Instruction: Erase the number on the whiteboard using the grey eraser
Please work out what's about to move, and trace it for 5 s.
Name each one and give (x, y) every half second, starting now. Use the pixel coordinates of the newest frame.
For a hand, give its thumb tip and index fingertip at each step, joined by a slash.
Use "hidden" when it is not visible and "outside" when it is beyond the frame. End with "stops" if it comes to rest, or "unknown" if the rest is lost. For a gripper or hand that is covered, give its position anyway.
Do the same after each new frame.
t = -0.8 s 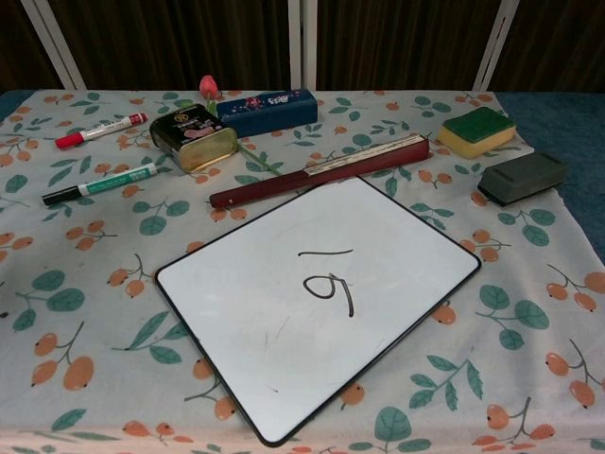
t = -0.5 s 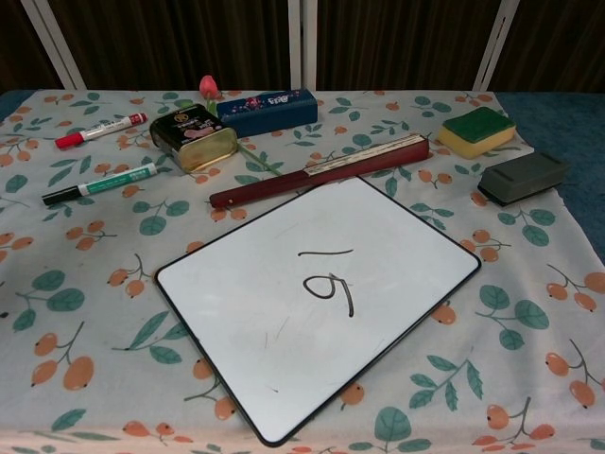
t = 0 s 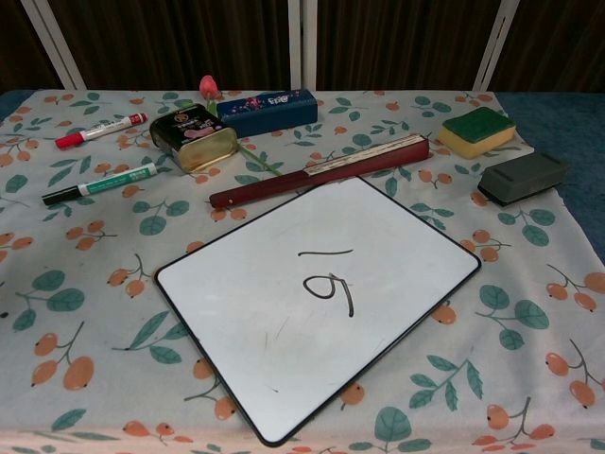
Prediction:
grey eraser: (523, 178) (523, 178) (523, 178) (523, 178) (523, 178) (522, 174) (517, 158) (467, 210) (403, 282) (348, 303) (317, 262)
robot hand: outside outside (587, 160)/(540, 98) (556, 177)/(501, 124) (538, 183)/(493, 149) (529, 183)/(494, 161) (524, 169)/(490, 146) (484, 222)/(437, 197) (427, 289)/(373, 268) (373, 306)/(319, 287) (337, 269)/(290, 248)

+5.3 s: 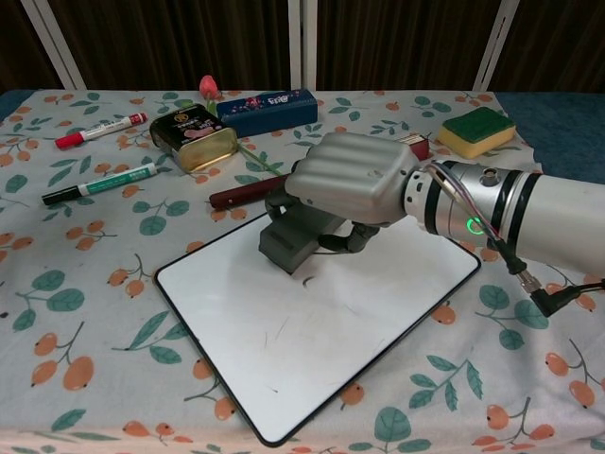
grey eraser: (302, 231) (334, 247) (384, 294) (335, 288) (282, 253) (270, 235) (298, 261) (345, 300) (436, 263) (555, 152) (546, 179)
robot hand: (319, 240)/(275, 219) (348, 256)/(304, 235) (403, 303)/(352, 281) (352, 296)/(303, 274) (296, 264)/(252, 239) (283, 247)/(242, 220) (312, 272)/(268, 248) (361, 310)/(312, 287) (450, 279)/(399, 252) (560, 169)/(524, 138) (552, 201)/(506, 145)

